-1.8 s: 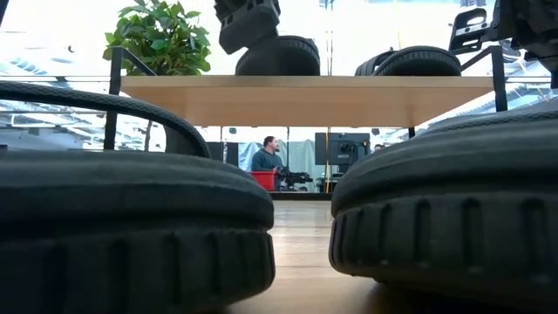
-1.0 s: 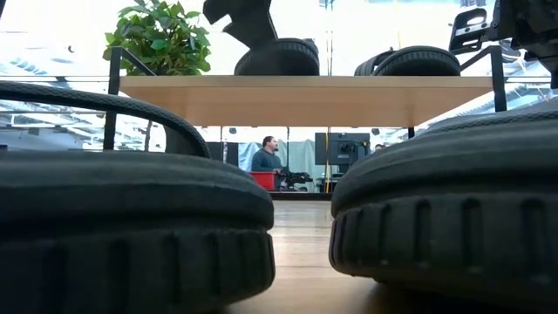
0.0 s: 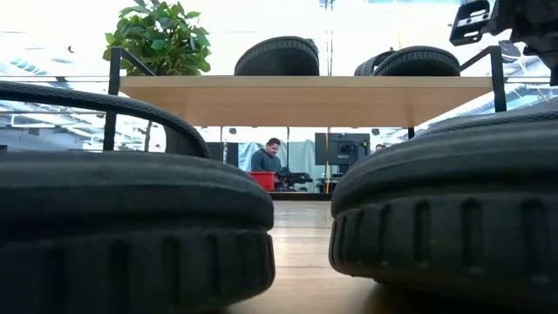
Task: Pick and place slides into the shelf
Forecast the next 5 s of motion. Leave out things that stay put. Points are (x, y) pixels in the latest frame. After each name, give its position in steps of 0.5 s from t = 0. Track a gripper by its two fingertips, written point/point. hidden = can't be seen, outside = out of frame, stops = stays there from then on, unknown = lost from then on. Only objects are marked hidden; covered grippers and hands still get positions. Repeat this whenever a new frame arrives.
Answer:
robot's left gripper: outside outside (146, 16)/(146, 16) (144, 41)/(143, 40) (148, 45)/(145, 44) (158, 57)/(157, 55) (158, 66)/(156, 65) (158, 66)/(156, 65) (158, 57)/(157, 57) stops

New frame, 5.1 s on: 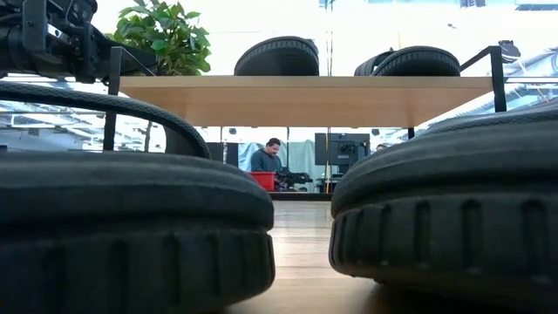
black slide sandal: (453, 209) (453, 209) (453, 211) (450, 216) (442, 212) (434, 208) (457, 152) (479, 97) (486, 58) (436, 149) (408, 205)
black slide sandal: (126, 209) (126, 209) (126, 209) (124, 209) (109, 209) (94, 209) stops
robot's left gripper: (158, 59)/(157, 58) (158, 65)/(156, 63) (158, 68)/(156, 67) (157, 69)/(156, 68) stops
robot's right gripper: outside outside outside/(553, 66) outside outside outside outside outside outside outside (530, 163)/(492, 180)

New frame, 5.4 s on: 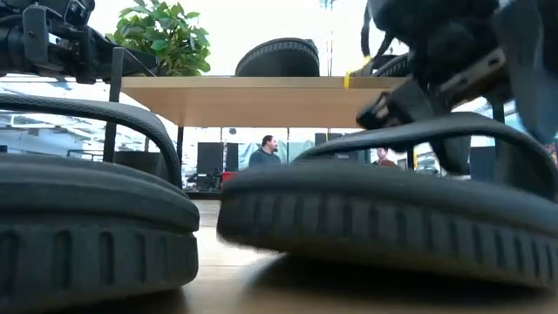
black slide sandal: (397, 208) (385, 215) (384, 213) (384, 213) (384, 213) (384, 213) (384, 213) (387, 212) (403, 209) (409, 151) (408, 57)
black slide sandal: (94, 209) (85, 210) (85, 210) (85, 210) (85, 210) (85, 210) (85, 210) (89, 210) (105, 208) (110, 205) (106, 201)
robot's left gripper: (157, 72)/(156, 71) (157, 72)/(156, 71) (135, 50)/(131, 49) outside outside outside (340, 20)/(299, 54) (398, 80)/(378, 153) (389, 128)/(378, 189) (369, 73)/(369, 75) outside
robot's right gripper: (519, 123)/(455, 156) outside/(440, 25) outside outside outside outside outside outside outside outside outside

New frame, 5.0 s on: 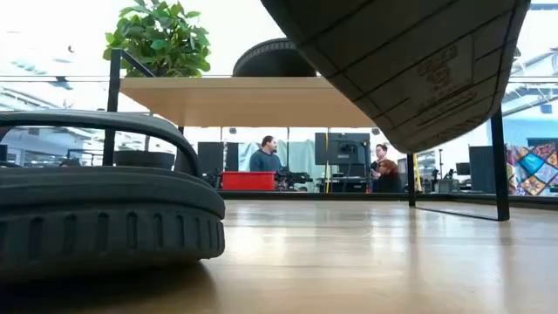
black slide sandal: (408, 57) (384, 92) (380, 125) (394, 174) (399, 194) stops
robot's left gripper: outside (343, 62)/(343, 63) (347, 106)/(347, 106) (365, 141)/(378, 148) (387, 88)/(393, 119) outside outside outside outside outside outside

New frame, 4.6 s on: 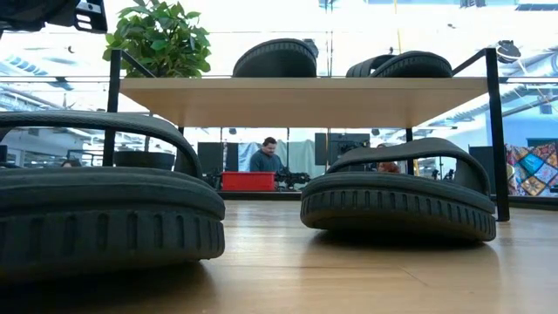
robot's right gripper: outside outside outside outside outside/(390, 1) (435, 108)/(409, 111) (422, 180)/(405, 158) (413, 174)/(405, 152) (420, 172)/(416, 161) (445, 178)/(439, 167) (421, 119)/(410, 107)

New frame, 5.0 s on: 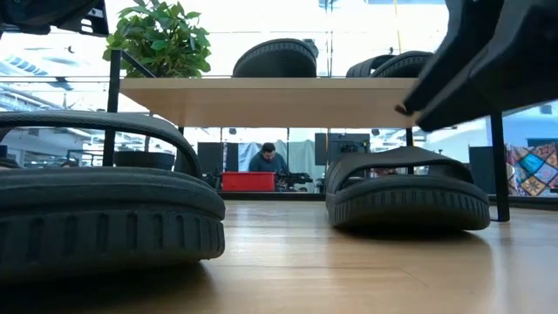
black slide sandal: (406, 191) (406, 191) (406, 191) (404, 189) (413, 184) (434, 188) (436, 193) (435, 192) (434, 191) (434, 191) (427, 191)
robot's left gripper: outside outside outside outside outside outside outside (101, 1)/(97, 0) (101, 2)/(97, 1) outside outside
robot's right gripper: (421, 119)/(410, 107) (432, 140)/(412, 115) (430, 168)/(413, 139) (416, 171)/(410, 149) (421, 157)/(421, 156) (448, 164)/(448, 163) (453, 185)/(448, 169) (450, 145)/(443, 128) (496, 119)/(494, 119) (501, 195)/(501, 195) (469, 209)/(469, 209)

